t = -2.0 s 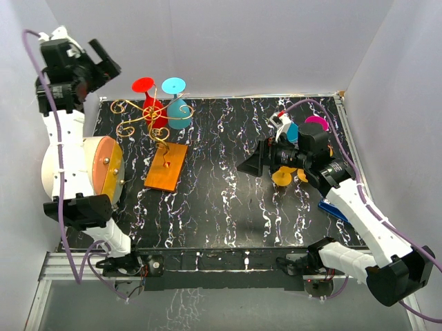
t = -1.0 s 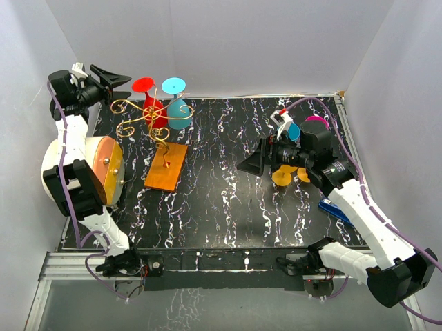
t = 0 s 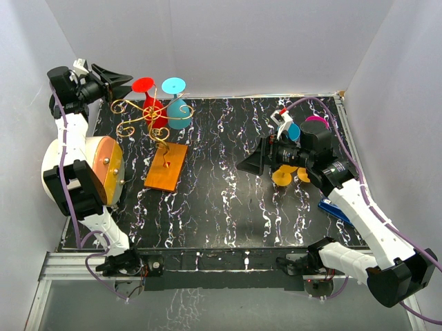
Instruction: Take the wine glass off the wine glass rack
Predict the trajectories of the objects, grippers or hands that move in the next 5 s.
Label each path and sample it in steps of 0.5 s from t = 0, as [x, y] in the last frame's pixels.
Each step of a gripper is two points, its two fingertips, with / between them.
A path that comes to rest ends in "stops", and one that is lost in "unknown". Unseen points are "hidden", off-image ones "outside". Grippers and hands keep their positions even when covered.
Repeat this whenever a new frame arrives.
red wine glass: [152, 106] [150, 106] [151, 102] [151, 100] [152, 100] [154, 101] [155, 101] [150, 102] [147, 106] [134, 105] [126, 74]
robot's left gripper: [133, 87]/[132, 78] [137, 87]/[136, 79] [136, 83]/[136, 81] [137, 81]/[136, 80] [137, 80]/[137, 79] [140, 80]/[140, 80] [142, 81]/[142, 80] [136, 82]/[136, 82] [131, 87]/[131, 87] [121, 88]/[121, 87] [106, 72]/[106, 72]

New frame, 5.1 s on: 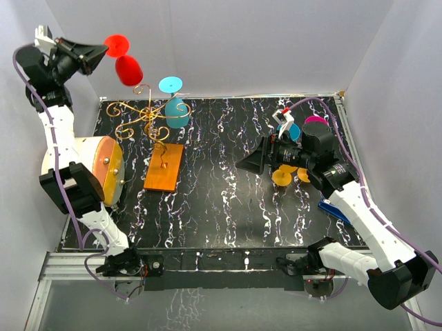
red wine glass: [124, 61] [175, 50] [187, 84] [191, 111] [203, 121] [220, 138] [257, 169] [262, 178] [260, 158] [261, 149] [258, 148]
robot's left gripper: [108, 47]/[108, 47] [158, 35]/[158, 35] [155, 78]/[155, 78] [154, 104]/[154, 104] [157, 113]/[156, 113] [174, 134]/[158, 124] [166, 161]/[172, 149] [165, 167]/[174, 154] [162, 168]/[172, 155] stops
robot's right gripper: [237, 163]/[249, 157] [236, 157]/[248, 153] [236, 124]/[240, 123] [222, 117]/[218, 116] [226, 119]/[224, 119] [235, 135]/[235, 135] [258, 169]/[258, 169] [255, 168]/[256, 168] [251, 151]/[252, 151] [250, 144]/[252, 144] [237, 129]/[252, 126]

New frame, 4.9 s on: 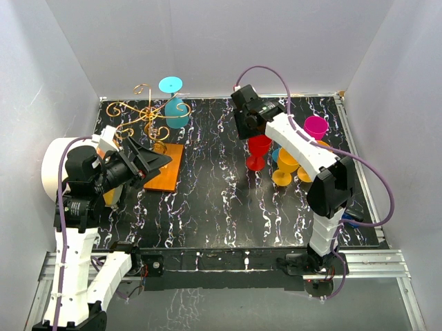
robot's left gripper: [160, 170]/[170, 157] [157, 160]/[169, 147] [133, 104]/[154, 92] [150, 87]/[160, 77] [153, 86]/[161, 76] [158, 89]/[164, 81] [159, 87]/[163, 81] [160, 86]/[163, 81] [160, 87]/[164, 82] [162, 86]/[163, 84] [164, 82]/[165, 81]
robot's right gripper: [245, 137]/[253, 135] [235, 149]/[254, 143] [228, 163]/[244, 156] [233, 160]/[249, 152] [235, 161]/[252, 152] [236, 160]/[253, 152] stops

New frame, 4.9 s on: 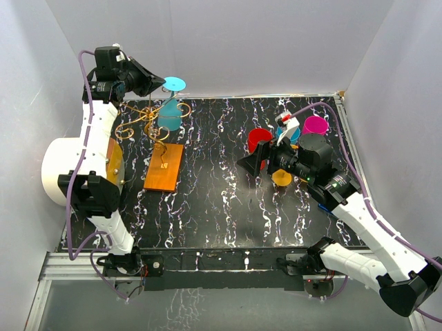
light blue wine glass: [171, 107] [169, 106] [162, 105] [158, 100] [166, 86] [190, 65] [194, 76] [202, 96] [211, 118] [234, 144] [261, 169]
robot's left gripper: [164, 82]/[164, 81] [165, 83]/[165, 82] [160, 84]/[160, 83] [145, 75]/[146, 74] [152, 62]/[152, 61] [173, 42]/[173, 41] [165, 49]/[165, 49] [162, 69]/[162, 69] [167, 92]/[166, 91] [178, 118]/[167, 100] [172, 133]/[173, 119]
robot's right gripper: [238, 160]/[256, 151] [239, 160]/[257, 151] [240, 160]/[257, 151] [239, 160]/[257, 151] [240, 160]/[258, 151] [236, 156]/[254, 151] [223, 126]/[234, 126] [224, 106]/[218, 104] [226, 115]/[223, 115] [241, 139]/[240, 139] [265, 172]/[266, 172]

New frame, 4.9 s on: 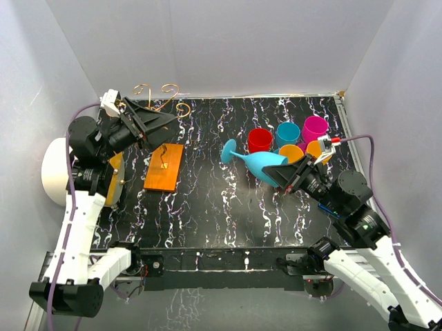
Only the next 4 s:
light blue wine glass: [260, 165] [270, 188] [264, 173] [263, 166] stops
robot's left gripper: [174, 131]/[174, 116] [165, 135]/[171, 124] [162, 137]/[169, 127] [161, 135]/[169, 125] [161, 135]/[169, 125] [161, 136]/[169, 125] [150, 121]/[162, 111] [93, 115]/[118, 110] [76, 117]/[105, 111]
robot's right gripper: [262, 167]/[262, 167] [263, 191]/[264, 191] [251, 167]/[251, 167] [254, 167]/[254, 167] [254, 167]/[254, 167] [252, 169]/[254, 168] [248, 153]/[263, 148] [276, 127]/[307, 118] [299, 113]/[331, 111]

